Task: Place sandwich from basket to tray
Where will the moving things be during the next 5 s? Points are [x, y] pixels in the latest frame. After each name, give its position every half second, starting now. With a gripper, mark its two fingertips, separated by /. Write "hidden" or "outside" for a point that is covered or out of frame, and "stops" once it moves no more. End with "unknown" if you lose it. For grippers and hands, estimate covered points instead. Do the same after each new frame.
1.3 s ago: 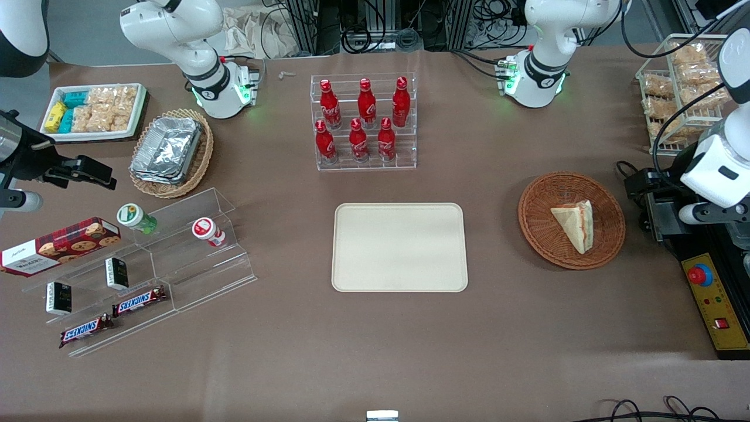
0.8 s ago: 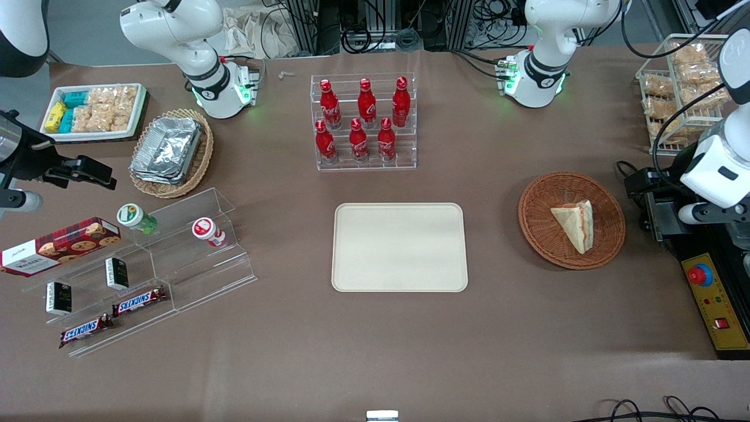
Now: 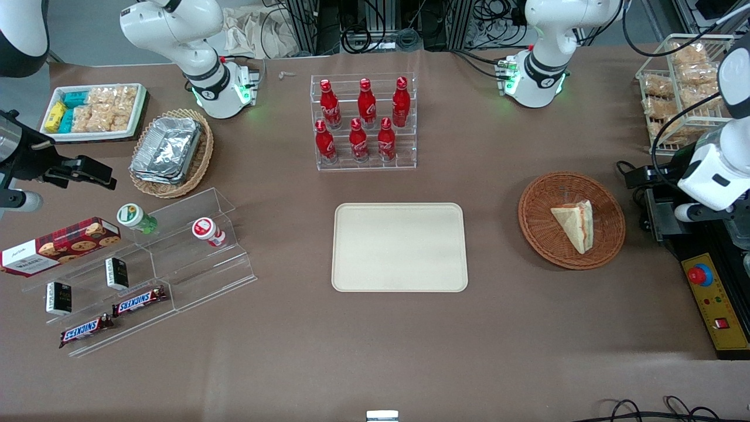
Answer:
triangular sandwich: [575, 224] [575, 224] [575, 224] [575, 224] [575, 224] [575, 224] [575, 224] [574, 225] [584, 222] [614, 207] [578, 202]
gripper: [629, 185]/[674, 180] [612, 192]/[651, 183] [595, 203]/[628, 190] [581, 217]/[611, 203] [575, 219]/[602, 205] [571, 221]/[598, 207] [569, 222]/[593, 209] [564, 220]/[577, 213] [577, 216]/[582, 213] [613, 196]/[620, 193] [601, 188]/[609, 186]

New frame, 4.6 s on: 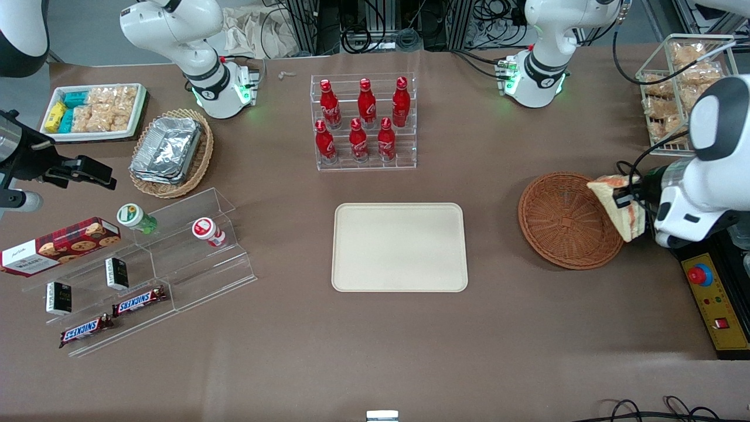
triangular sandwich: [619, 204] [572, 201] [538, 199] hidden hidden hidden hidden [446, 244] stops
gripper: [617, 193]/[625, 190] [593, 188]/[601, 185] [520, 187]/[527, 186] [481, 206]/[487, 205] [457, 223]/[463, 222] [452, 232]/[458, 231] [440, 234]/[454, 231] [445, 241]/[477, 234] [507, 241]/[544, 231] [584, 234]/[628, 227] [635, 201]/[687, 202]

